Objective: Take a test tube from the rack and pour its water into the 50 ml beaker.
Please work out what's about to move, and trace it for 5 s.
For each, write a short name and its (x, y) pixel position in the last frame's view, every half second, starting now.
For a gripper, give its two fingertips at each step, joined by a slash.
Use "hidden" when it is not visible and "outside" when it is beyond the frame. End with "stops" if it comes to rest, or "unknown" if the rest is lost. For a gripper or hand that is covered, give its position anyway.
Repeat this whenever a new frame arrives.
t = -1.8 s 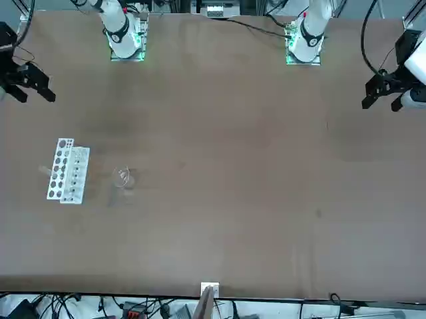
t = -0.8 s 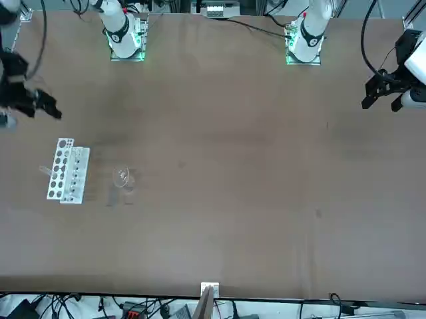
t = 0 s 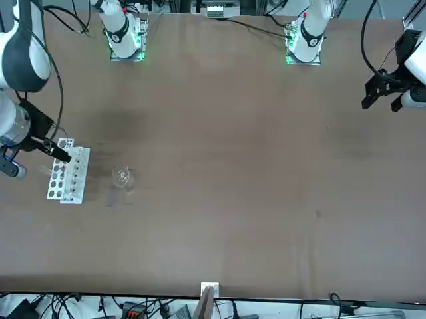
left gripper: (69, 161)/(45, 148) (70, 174)/(51, 155) (71, 187)/(60, 162) (67, 191)/(64, 164) (57, 188)/(60, 162) (50, 182)/(55, 158) (49, 180)/(54, 157) (46, 180)/(51, 158) (42, 180)/(47, 160) stops

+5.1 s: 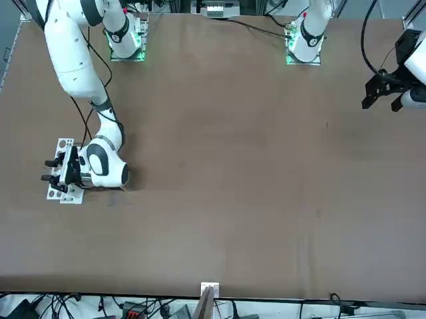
clear glass test tube: (55, 174) (55, 174) (53, 175) (45, 173) hidden hidden hidden hidden (131, 169) (138, 172) (139, 169)
left gripper: (42, 177)/(45, 163) (41, 176)/(45, 166) (39, 178)/(41, 167) (28, 175)/(31, 164) (45, 173)/(47, 162) (63, 170)/(64, 159) (80, 167)/(81, 156) (108, 172)/(107, 160) (131, 175)/(130, 164) (138, 177)/(136, 167) (138, 175)/(135, 164)

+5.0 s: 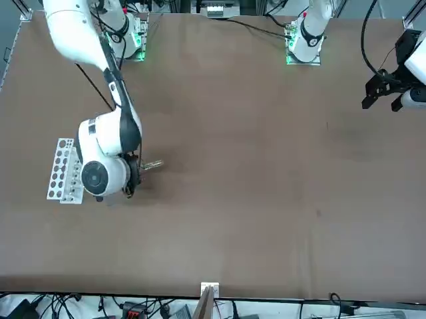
clear glass test tube: (139, 169) (139, 167) (138, 165) (136, 163) (134, 160) (133, 156) (132, 156) (126, 160) (102, 161) hidden hidden
left gripper: (138, 175)/(135, 164) (138, 173)/(134, 163) (137, 172)/(133, 161) (135, 170)/(131, 159) (134, 168)/(130, 158) (133, 165)/(129, 156) (133, 165)/(129, 155) (125, 168)/(121, 158) (99, 168)/(98, 157) (51, 168)/(53, 157) (23, 169)/(28, 158)

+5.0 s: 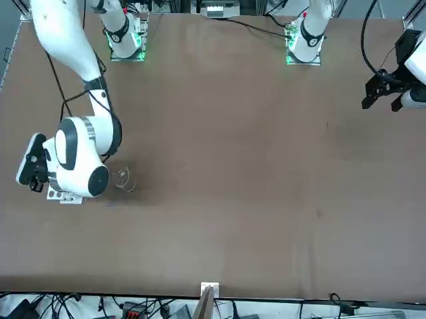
clear glass test tube: hidden (32, 167) (33, 167) (37, 169) (38, 169) (40, 170) (43, 171) (47, 172) (50, 174) (53, 175) (55, 175)
left gripper: (23, 169)/(28, 158) (12, 167)/(19, 155) (13, 165)/(20, 154) (17, 166)/(24, 155) (19, 167)/(26, 156) (21, 168)/(27, 156) (23, 169)/(29, 158) (29, 171)/(34, 160) (33, 172)/(38, 162) (35, 174)/(41, 162) (36, 180)/(44, 158)

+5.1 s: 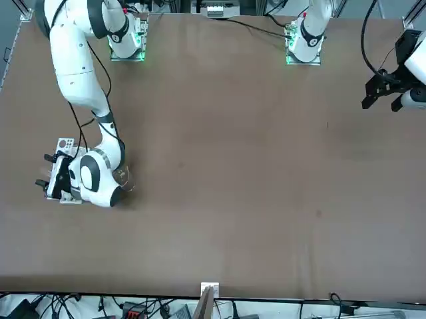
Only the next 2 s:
left gripper: (36, 182)/(45, 157) (38, 183)/(41, 154) (41, 170)/(28, 136) (65, 173)/(41, 149) (57, 153)/(31, 141)

